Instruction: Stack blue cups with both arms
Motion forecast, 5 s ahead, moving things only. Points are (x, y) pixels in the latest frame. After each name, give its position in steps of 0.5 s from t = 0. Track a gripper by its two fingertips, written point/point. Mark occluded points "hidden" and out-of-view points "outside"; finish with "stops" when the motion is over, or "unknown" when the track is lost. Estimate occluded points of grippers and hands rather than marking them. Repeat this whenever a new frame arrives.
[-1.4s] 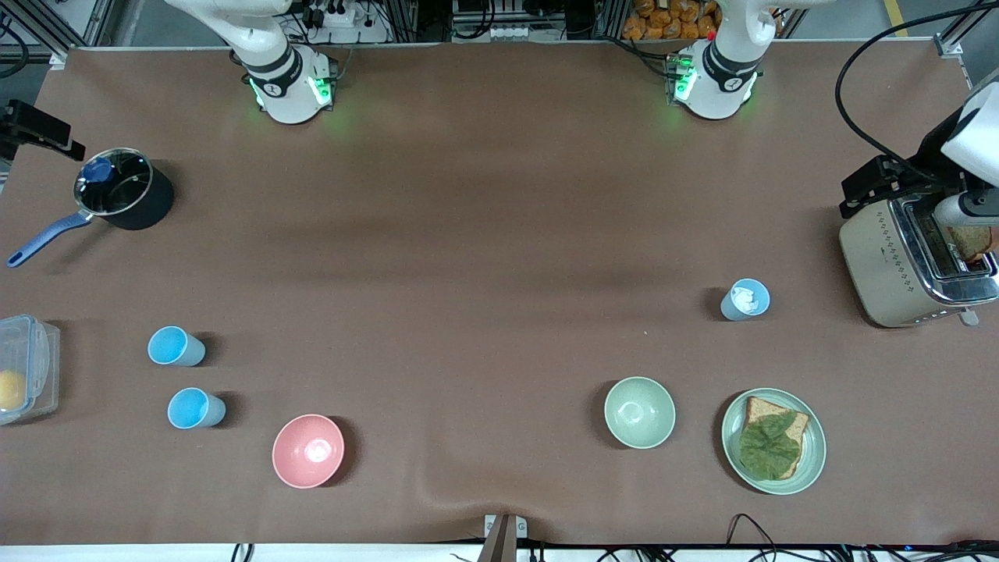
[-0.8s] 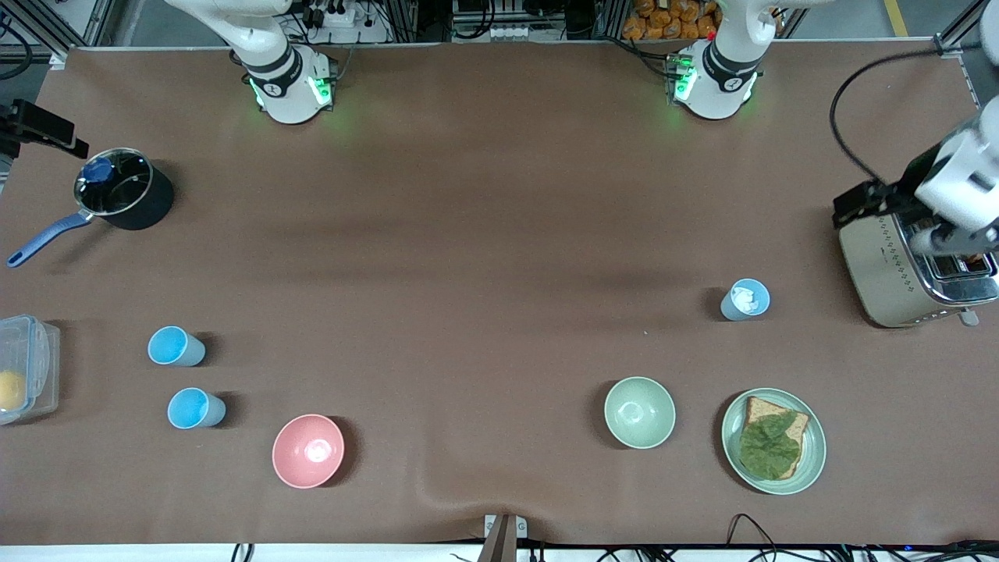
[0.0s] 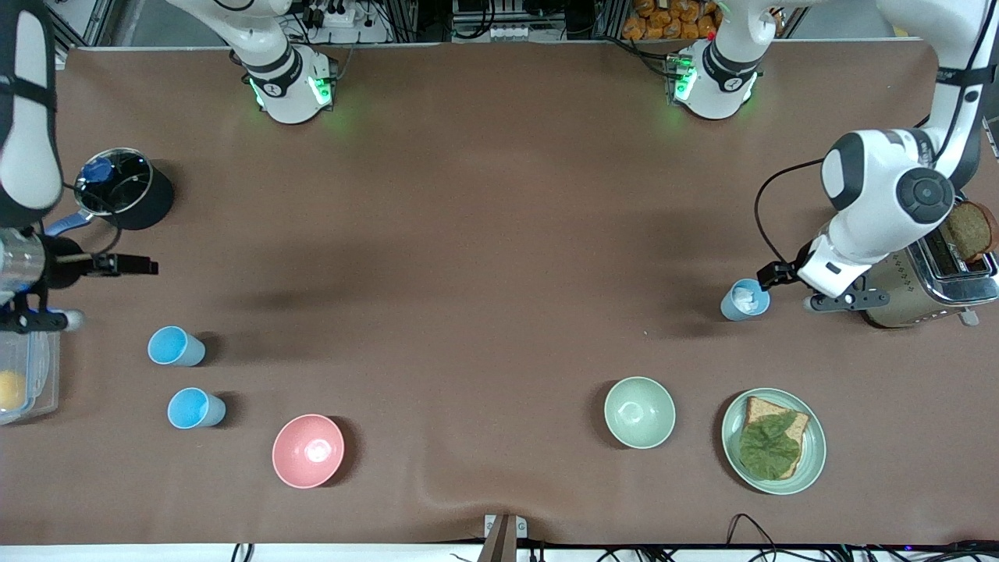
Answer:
blue cup with white contents: (745, 300) (738, 301) (732, 303) (693, 296) hidden hidden hidden hidden hidden (482, 236) (482, 236)
blue cup: (175, 347) (177, 347) (178, 348) (180, 349) (181, 350) (185, 351) (234, 326) (321, 276) (408, 226) (459, 204) (468, 213)
robot's left gripper: (764, 287)/(807, 284) (750, 297)/(782, 294) (753, 298)/(757, 298) (721, 302)/(723, 302) (566, 257)/(568, 257) (487, 234)/(489, 234) (474, 247)/(499, 244) (541, 269)/(589, 254) (770, 283)/(828, 269) (843, 261)/(907, 250) (841, 252)/(906, 242)
robot's right gripper: (105, 268)/(154, 267) (119, 334)/(166, 318) (128, 357)/(170, 333) (166, 353)/(203, 330) (177, 347)/(203, 331) (185, 342)/(187, 341) (201, 332)/(203, 331) (263, 297)/(265, 296) (398, 226)/(400, 226) (466, 208)/(468, 208) (490, 210)/(491, 210)

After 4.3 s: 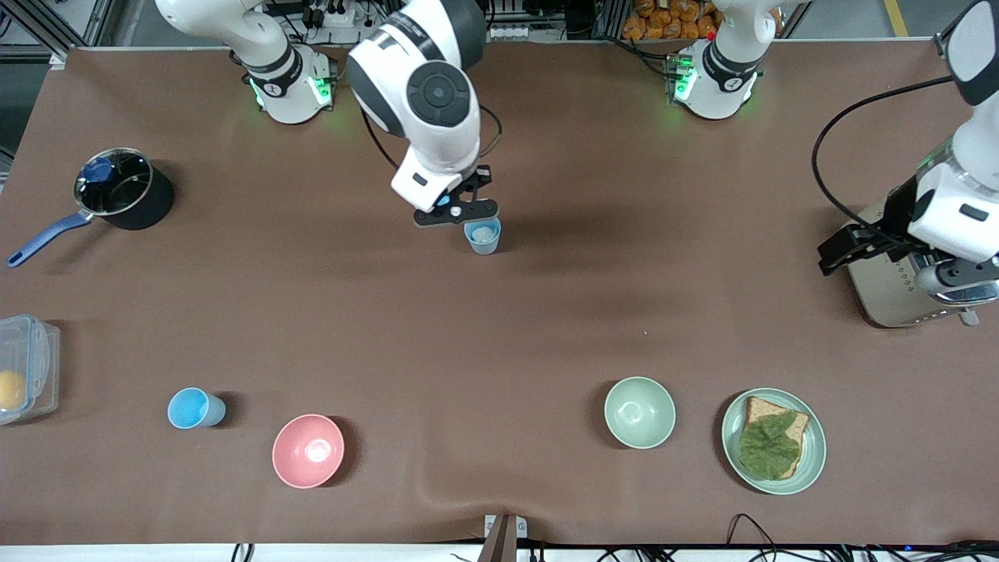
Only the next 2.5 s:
blue cup: (454, 200) (464, 209) (474, 218) stops
robot's left gripper: (826, 270)/(888, 257) (843, 254)/(907, 243) (839, 251)/(904, 242) (836, 250)/(901, 241) (836, 234)/(902, 225) (834, 222)/(899, 213)
robot's right gripper: (454, 194)/(455, 194) (482, 212)/(484, 212) (495, 212)/(497, 212) (493, 212)/(505, 214) (439, 226)/(486, 230) (278, 232)/(335, 225)

